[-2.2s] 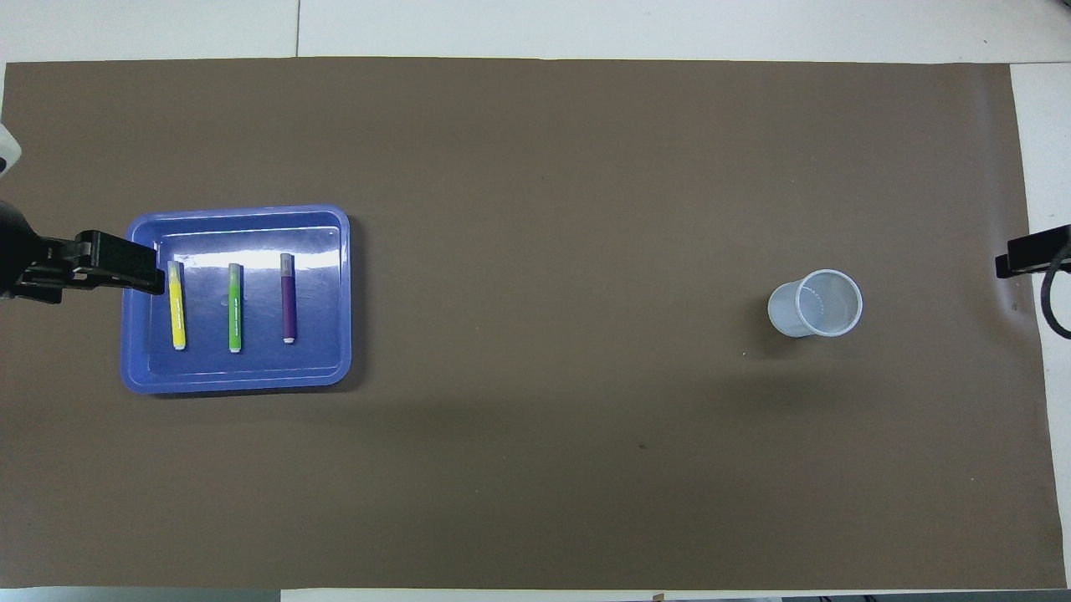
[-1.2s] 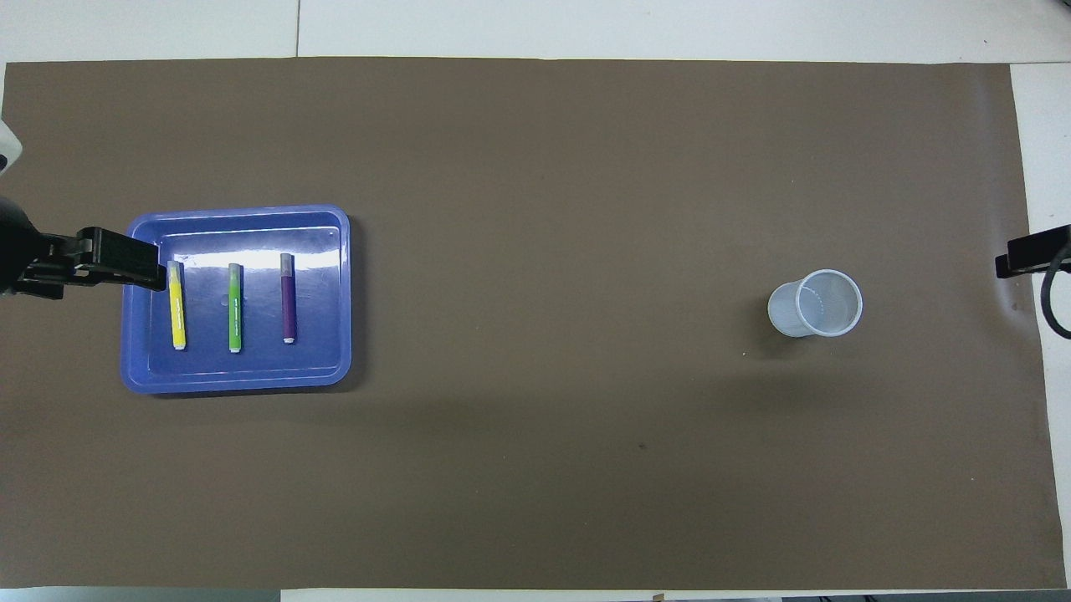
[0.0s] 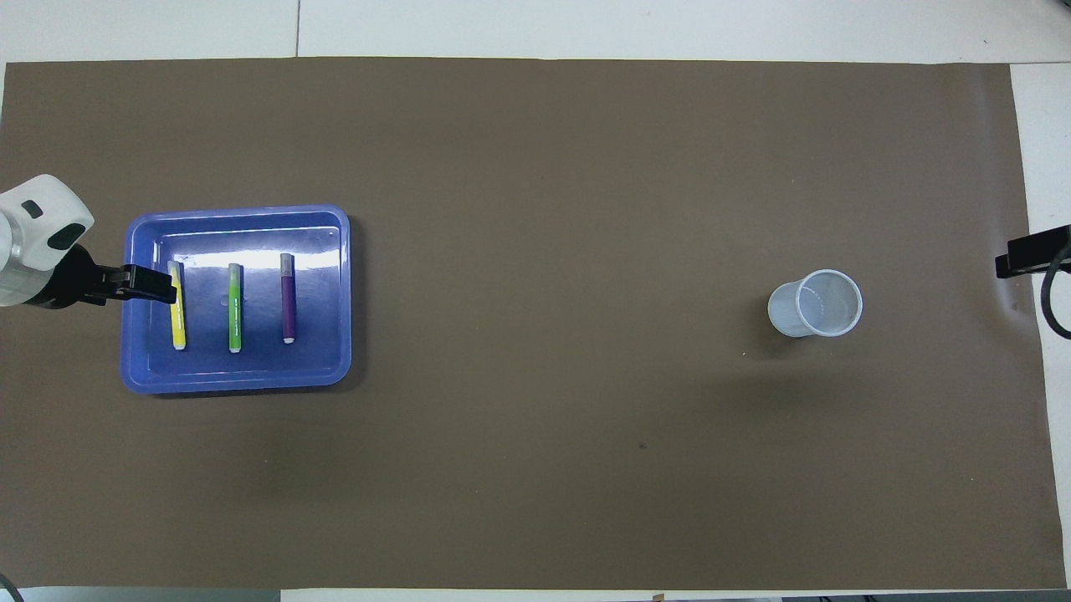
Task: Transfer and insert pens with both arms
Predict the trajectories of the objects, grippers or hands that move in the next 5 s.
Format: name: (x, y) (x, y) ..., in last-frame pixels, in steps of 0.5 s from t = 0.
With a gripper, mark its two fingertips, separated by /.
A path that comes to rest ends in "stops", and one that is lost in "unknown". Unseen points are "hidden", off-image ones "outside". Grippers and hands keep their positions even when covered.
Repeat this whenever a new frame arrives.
yellow pen: (177, 306) (177, 306) (177, 306) (177, 306) (177, 306) (178, 306) (176, 302) (192, 291) (266, 288) (384, 295) (503, 302)
robot's left gripper: (171, 293)/(107, 295) (200, 283)/(144, 285) (199, 285)/(150, 287) (199, 287)/(152, 290) (195, 289)/(166, 291) (184, 289)/(173, 289) (181, 286)/(171, 287) (179, 267)/(168, 269) (262, 261)/(252, 269) (380, 266)/(374, 280) (498, 289)/(495, 304)

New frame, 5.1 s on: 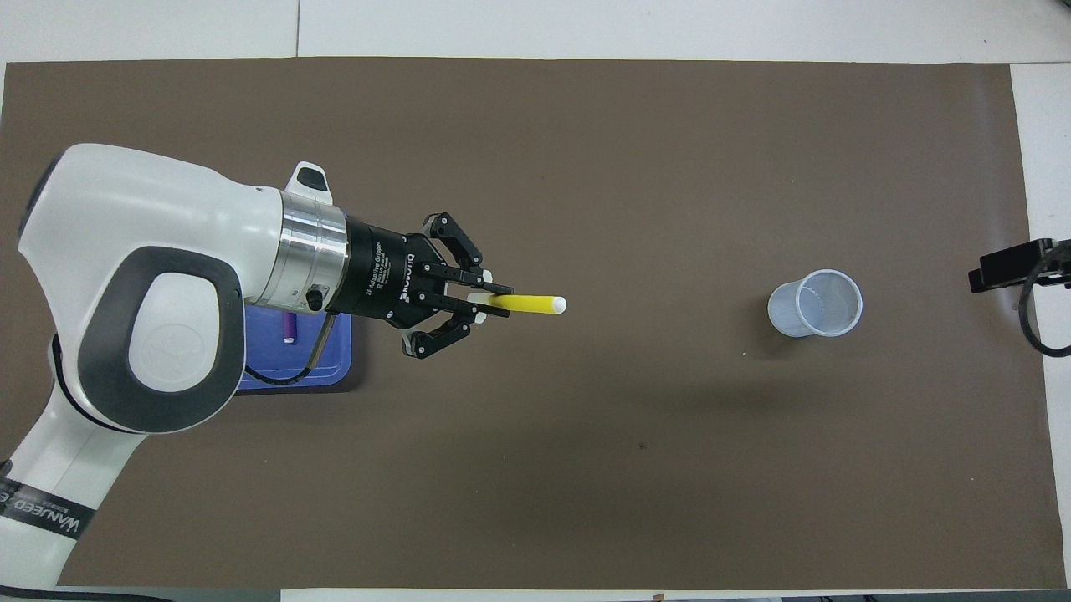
yellow pen: (515, 303) (546, 321) (557, 319) (563, 316) (562, 313) (561, 310) (561, 309) (574, 308) (619, 301) (737, 286) (845, 288)
robot's left gripper: (503, 291)/(501, 306) (531, 311)/(530, 326) (541, 307)/(541, 322) (548, 309)/(549, 324) (547, 305)/(548, 320) (547, 302)/(549, 317) (548, 303)/(550, 318) (545, 288)/(548, 320) (528, 252)/(538, 339) (500, 231)/(510, 317) (434, 233)/(424, 311)
robot's right gripper: (1068, 277)/(980, 281) (916, 292)/(854, 291) (740, 283)/(675, 252) (646, 296)/(588, 265) (630, 314)/(573, 285) (621, 314)/(578, 292) (601, 306)/(589, 300) (602, 305)/(590, 299) (684, 289)/(672, 285) (841, 262)/(828, 266) (897, 276)/(885, 282)

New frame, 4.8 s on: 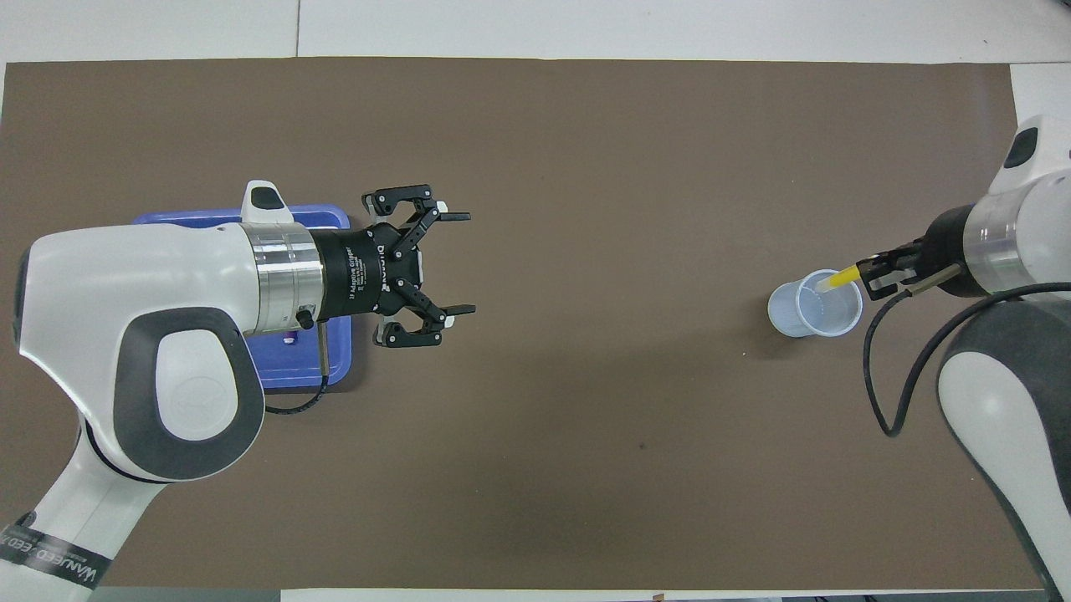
yellow pen: (847, 276) (842, 310) (819, 308) (808, 302) (812, 301) (815, 299) (818, 298) hidden hidden hidden hidden
green pen: hidden (234, 308) (234, 308) (234, 308) (234, 308) (234, 308) (230, 308) (221, 309) (238, 299) (339, 282) (455, 282)
robot's left gripper: (449, 220)/(451, 302) (368, 252)/(339, 317) (280, 266)/(230, 302) (247, 275)/(189, 279) (244, 282)/(191, 279) (242, 284)/(201, 281) (232, 285)/(219, 285) (230, 285)/(220, 284) (227, 270)/(216, 273) (333, 263)/(326, 274) (446, 251)/(444, 265)
robot's right gripper: (888, 268)/(875, 274) (869, 296)/(858, 302) (857, 300)/(834, 311) (872, 265)/(811, 291) (800, 275)/(749, 271) (694, 288)/(647, 255) (659, 296)/(612, 259) (611, 301)/(560, 264) (614, 301)/(563, 263) (602, 297)/(551, 260) (580, 299)/(527, 263)

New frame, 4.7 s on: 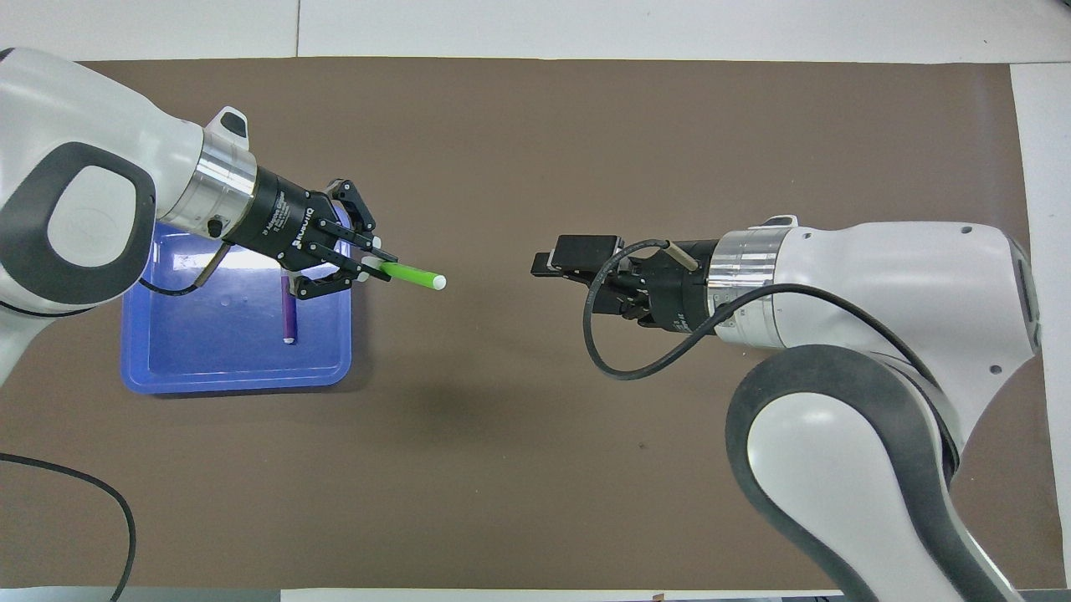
green pen: (402, 273) (508, 292) (528, 304) (529, 302) (529, 300) (526, 297) (523, 295) (523, 295) (685, 276) (816, 273) (840, 290)
robot's left gripper: (390, 259)/(385, 271) (501, 275)/(500, 289) (505, 301)/(506, 315) (506, 297)/(506, 311) (505, 295)/(506, 309) (502, 292)/(503, 306) (500, 290)/(501, 304) (498, 282)/(501, 311) (480, 252)/(489, 332) (457, 259)/(453, 336) (339, 278)/(302, 335)
robot's right gripper: (590, 301)/(537, 266) (558, 303)/(504, 266) (567, 294)/(515, 257) (564, 301)/(515, 271) (583, 298)/(540, 281) (571, 291)/(530, 276) (555, 286)/(543, 282) (562, 289)/(551, 285) (740, 262)/(727, 263) (855, 255)/(842, 261) (864, 283)/(853, 288)

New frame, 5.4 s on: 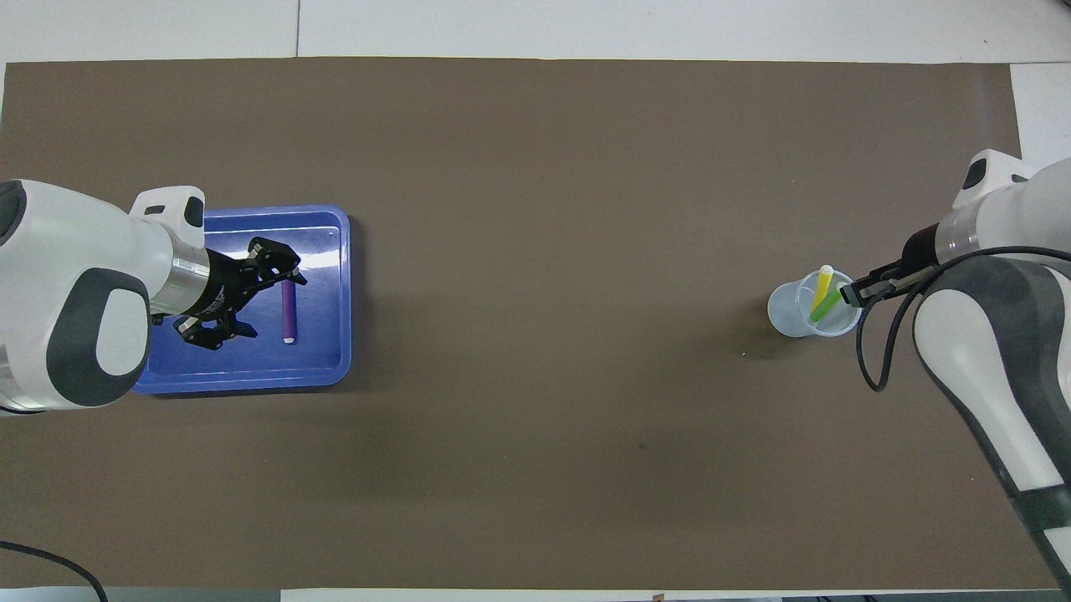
purple pen: (288, 298) (288, 298) (288, 298) (287, 298) (281, 295) (277, 283) (333, 277) (448, 278) (488, 277) stops
robot's left gripper: (279, 275)/(229, 315) (298, 278)/(243, 289) (307, 277)/(263, 280) (302, 275)/(276, 275) (285, 272)/(275, 272) (279, 253)/(268, 257) (368, 254)/(360, 264) (447, 254)/(443, 267) (469, 269)/(468, 283) stops
robot's right gripper: (878, 279)/(841, 294) (847, 243)/(793, 250) (722, 257)/(679, 223) (624, 275)/(575, 237) (585, 302)/(532, 271) (588, 305)/(535, 274) (575, 302)/(521, 272) (559, 304)/(506, 272) (546, 306)/(496, 275) (538, 295)/(499, 270) (531, 291)/(500, 271)

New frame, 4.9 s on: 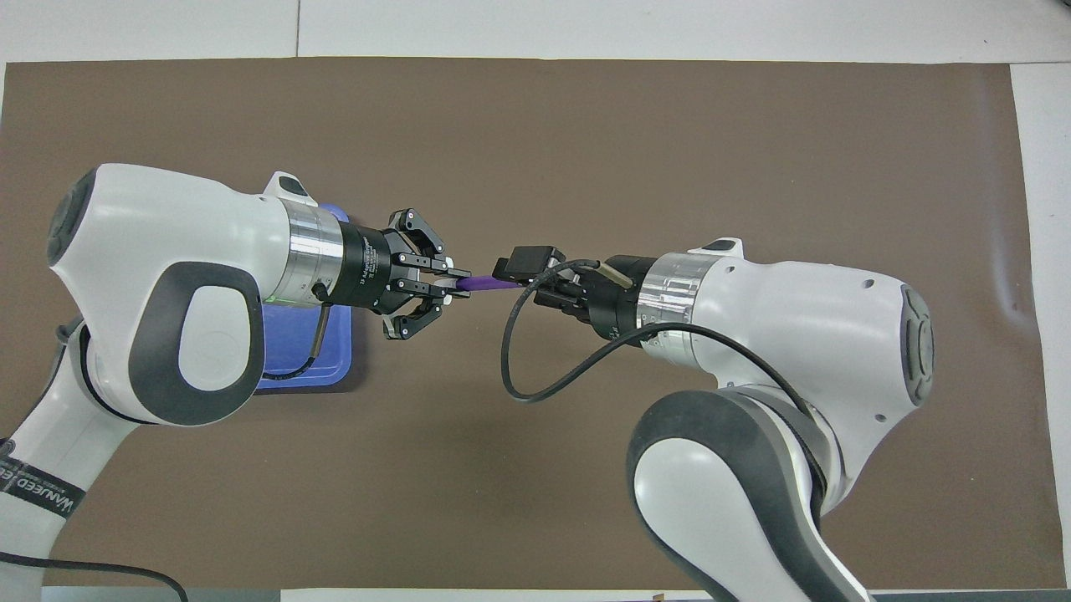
purple pen: (485, 283) (485, 283) (509, 283) (657, 281) (818, 279) (851, 295) (831, 299) (823, 297) stops
robot's left gripper: (463, 274)/(462, 288) (463, 274)/(462, 288) (463, 263)/(462, 293) (448, 230)/(445, 308) (437, 221)/(436, 300) (430, 216)/(430, 295) (394, 201)/(393, 280) (324, 219)/(293, 287) (203, 243)/(136, 281) (153, 274)/(67, 280) (156, 278)/(70, 275)
robot's right gripper: (534, 292)/(499, 270) (517, 286)/(507, 279) (528, 288)/(517, 281) (711, 272)/(698, 271) (863, 268)/(851, 275) (871, 281)/(861, 290) (849, 283)/(840, 292) (856, 271)/(828, 300) (927, 247)/(864, 297) (966, 289)/(886, 308) (1015, 278)/(930, 290)

